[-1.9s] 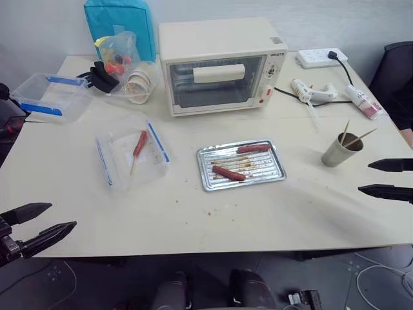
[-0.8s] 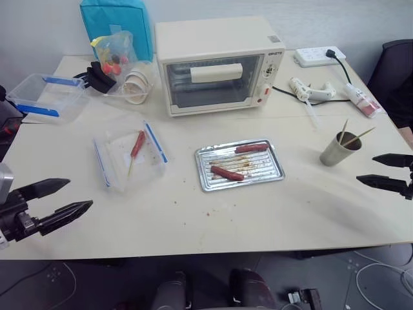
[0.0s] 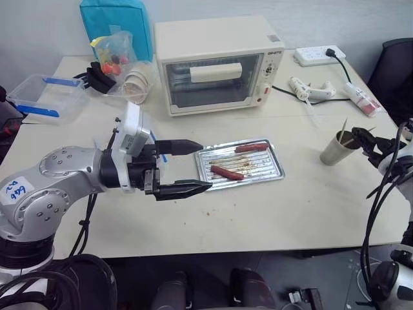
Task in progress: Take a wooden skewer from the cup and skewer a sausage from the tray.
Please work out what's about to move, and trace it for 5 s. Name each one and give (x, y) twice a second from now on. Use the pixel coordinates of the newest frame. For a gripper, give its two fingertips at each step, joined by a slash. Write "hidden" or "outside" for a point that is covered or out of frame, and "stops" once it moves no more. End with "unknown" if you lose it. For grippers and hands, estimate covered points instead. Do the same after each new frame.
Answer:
wooden skewer: (351, 140) (351, 141) (353, 135) (355, 110) (305, 100) (239, 127) (232, 138) (228, 137) (228, 137) (222, 135) (216, 132)
left gripper: (203, 147)/(213, 185) (203, 145)/(214, 182) (206, 141)/(216, 177) (204, 139)/(214, 175) (199, 135)/(212, 168) (198, 137)/(215, 168) (206, 129)/(227, 156) (217, 142)/(225, 152) (217, 142)/(221, 146) (213, 138)/(216, 142) (209, 134)/(211, 138)
right gripper: (355, 128)/(352, 132) (359, 125)/(357, 130) (361, 119)/(360, 123) (369, 86)/(368, 90) (322, 71)/(322, 76) (256, 111)/(256, 116) (250, 123)/(250, 127) (245, 122)/(245, 127) (244, 122)/(245, 127) (245, 118)/(247, 129) (247, 115)/(249, 132)

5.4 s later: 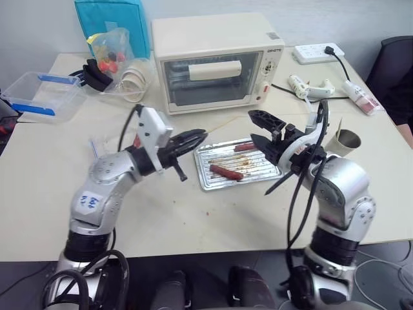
wooden skewer: (211, 130) (177, 155) (159, 170) (158, 169) (160, 168) (163, 165) (178, 172) (200, 183) (203, 180) (203, 179) (205, 177)
red sausage: (226, 173) (229, 173) (230, 173) (229, 173) (230, 174) (232, 173) (245, 173) (259, 173) (257, 181) (258, 181) (254, 177)
left gripper: (206, 131)/(208, 134) (165, 157)/(167, 161) (149, 172)/(151, 176) (150, 169)/(152, 173) (152, 168)/(154, 172) (154, 166)/(156, 170) (167, 171)/(168, 176) (186, 180)/(187, 185) (188, 177)/(189, 182) (187, 175)/(187, 180) (189, 173)/(190, 179)
right gripper: (248, 112)/(250, 134) (249, 140)/(242, 163) (239, 154)/(225, 178) (233, 160)/(221, 181) (229, 166)/(222, 180) (229, 169)/(225, 177) (242, 168)/(239, 177) (256, 169)/(255, 179) (255, 176)/(254, 187) (255, 176)/(255, 186) (251, 172)/(250, 182)

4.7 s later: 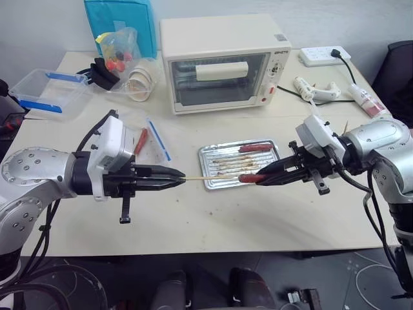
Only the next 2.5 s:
wooden skewer: (202, 178) (208, 176) (210, 176) (165, 158) (122, 139) (134, 156)
red sausage: (259, 178) (251, 176) (248, 177) (191, 149) (132, 123) (136, 141)
left gripper: (185, 175)/(186, 180) (192, 172)/(192, 178) (195, 173)/(195, 178) (153, 159)/(155, 163) (111, 142)/(117, 144) (114, 150)/(125, 150)
right gripper: (256, 173)/(256, 183) (248, 170)/(246, 181) (238, 172)/(241, 188) (243, 142)/(248, 162) (251, 110)/(254, 130) (248, 107)/(251, 129)

